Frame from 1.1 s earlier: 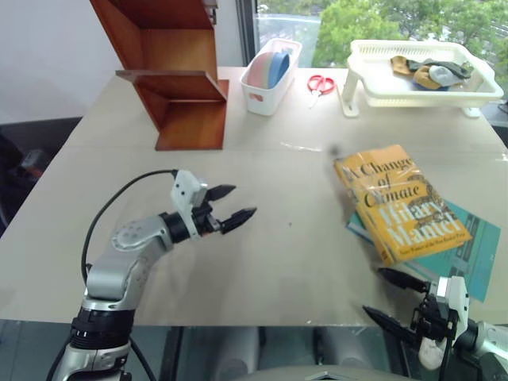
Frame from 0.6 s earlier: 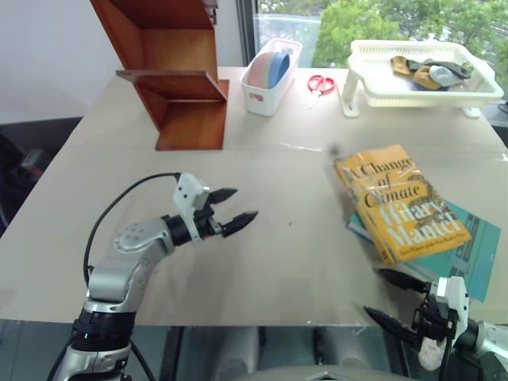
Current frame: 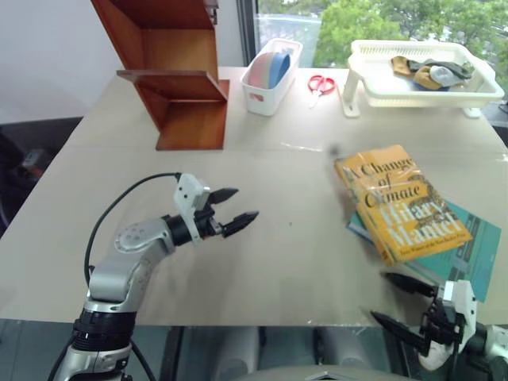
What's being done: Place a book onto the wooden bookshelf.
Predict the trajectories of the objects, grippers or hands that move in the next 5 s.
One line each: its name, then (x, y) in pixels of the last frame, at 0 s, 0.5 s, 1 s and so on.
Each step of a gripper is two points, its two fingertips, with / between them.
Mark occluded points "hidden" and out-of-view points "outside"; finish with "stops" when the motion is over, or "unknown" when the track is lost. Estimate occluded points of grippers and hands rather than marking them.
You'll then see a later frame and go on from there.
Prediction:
yellow paperback book: (398, 202) (398, 202) (398, 202) (366, 201) (310, 203) (306, 204) (302, 205) (302, 203) (303, 199) (289, 164) (246, 65)
teal book: (427, 233) (427, 233) (427, 233) (394, 232) (338, 231) (335, 231) stops
left gripper: (238, 190)/(259, 212) (233, 180)/(245, 207) (225, 167)/(228, 200) (216, 173)/(213, 212) (214, 178)/(212, 217) (233, 190)/(230, 216) (251, 202)/(247, 215) (262, 200)/(258, 210) (267, 195)/(263, 205) (260, 158)/(257, 170) (238, 49)/(234, 63)
right gripper: (383, 274)/(370, 311) (432, 251)/(427, 284) (478, 216)/(483, 240) (441, 205)/(444, 222) (383, 194)/(386, 209) (405, 190)/(398, 215) (426, 186)/(410, 221) (423, 189)/(406, 229) (420, 194)/(404, 233) (424, 178)/(411, 216) (449, 109)/(455, 143)

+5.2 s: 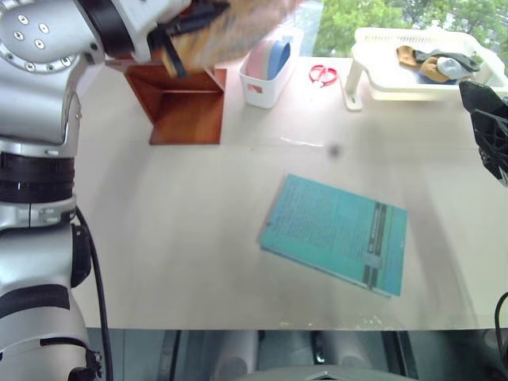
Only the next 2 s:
yellow paperback book: (229, 25) (194, 24) (170, 48) (165, 52) (165, 52)
left gripper: (229, 5)/(225, 20) (199, 15)/(196, 28) (177, 34)/(177, 55) (156, 38)/(157, 65) (144, 58)/(157, 87)
right gripper: (460, 81)/(473, 114) (447, 80)/(464, 112) (440, 76)/(457, 110) (439, 80)/(454, 113) (442, 88)/(455, 119)

